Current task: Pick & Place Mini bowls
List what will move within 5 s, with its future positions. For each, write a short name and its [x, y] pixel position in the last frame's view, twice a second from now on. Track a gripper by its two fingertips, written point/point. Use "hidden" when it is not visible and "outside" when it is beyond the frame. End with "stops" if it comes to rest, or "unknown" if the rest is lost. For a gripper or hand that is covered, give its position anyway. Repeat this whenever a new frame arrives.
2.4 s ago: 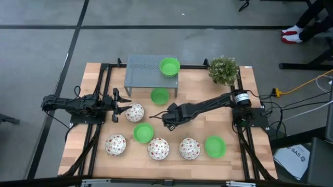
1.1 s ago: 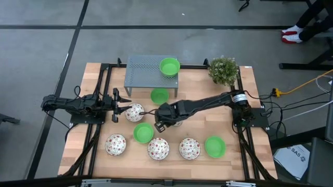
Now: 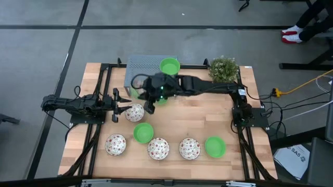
white floral bowl: [140, 90] [146, 64] [146, 57] [144, 65] [142, 67] stops
robot's right gripper: [138, 97]/[139, 97] [143, 71]/[143, 71] [145, 68]/[145, 68] [145, 75]/[145, 75] [145, 76]/[145, 74] [142, 79]/[142, 72] [143, 86]/[143, 78] [149, 102]/[149, 94] [156, 102]/[159, 94] [163, 119]/[169, 113] [167, 123]/[173, 117]

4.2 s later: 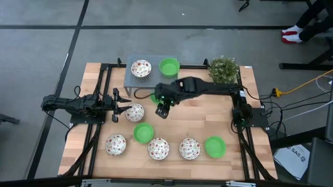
white floral bowl: [189, 149] [189, 149] [189, 149] [189, 149] [189, 149] [189, 149] [189, 148] [188, 147] [186, 142] [177, 130] [160, 115]
robot's right gripper: [159, 108]/[163, 101] [165, 121]/[171, 115] [173, 125]/[178, 117] [182, 133]/[184, 124] [187, 147]/[189, 139] [193, 160]/[191, 152] [195, 162]/[192, 154] [193, 157]/[191, 154] [189, 152]/[189, 151] [179, 144]/[179, 144] [162, 129]/[162, 129]

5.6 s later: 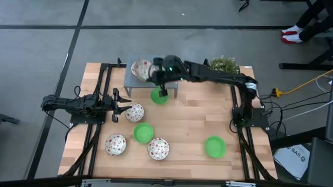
white floral bowl: [145, 71] [144, 62] [143, 64] [143, 64] [142, 65] stops
robot's right gripper: [147, 80]/[147, 80] [145, 71]/[145, 71] [145, 73]/[145, 72] [145, 73]/[145, 72] [145, 72]/[145, 69] [145, 72]/[144, 67] [145, 80]/[144, 74] [149, 90]/[148, 84] [154, 100]/[152, 95] [157, 110]/[156, 105] [161, 108]/[161, 103]

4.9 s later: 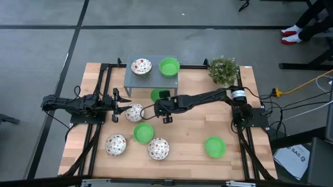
green bowl: [160, 96] [160, 96] [160, 98] [162, 110] [161, 116] [165, 89] [169, 63] [168, 49] [168, 51] [169, 58] [169, 63]
robot's right gripper: [161, 109]/[160, 104] [161, 107]/[160, 102] [161, 108]/[161, 106] [163, 119]/[163, 118] [165, 124]/[165, 124] [163, 102]/[163, 102] [166, 66]/[166, 66] [164, 55]/[164, 54] [164, 58]/[164, 58] [168, 64]/[168, 64] [169, 72]/[169, 72]

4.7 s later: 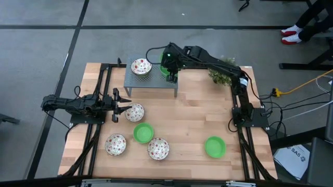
green bowl: [170, 60] [169, 65] [169, 69] stops
robot's right gripper: [168, 68]/[168, 67] [168, 75]/[168, 74] [167, 76]/[167, 74] [165, 74]/[166, 67] [165, 84]/[166, 76] [174, 119]/[174, 110] [185, 138]/[186, 129] [190, 144]/[195, 137] [204, 152]/[211, 146] [208, 156]/[213, 151] [204, 156]/[210, 151]

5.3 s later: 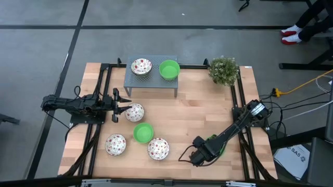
green bowl: [215, 145] [209, 138] [199, 123] [187, 105] [182, 84] [180, 65] [179, 53] [173, 52] [169, 56] [168, 61] [169, 65]
robot's right gripper: [205, 153]/[207, 151] [202, 146]/[202, 146] [193, 132]/[193, 131] [180, 114]/[180, 114] [173, 99]/[173, 99] [175, 74]/[175, 73] [175, 61]/[176, 60] [169, 61]/[169, 60] [167, 66]/[167, 66] [169, 72]/[169, 72] [171, 74]/[171, 72]

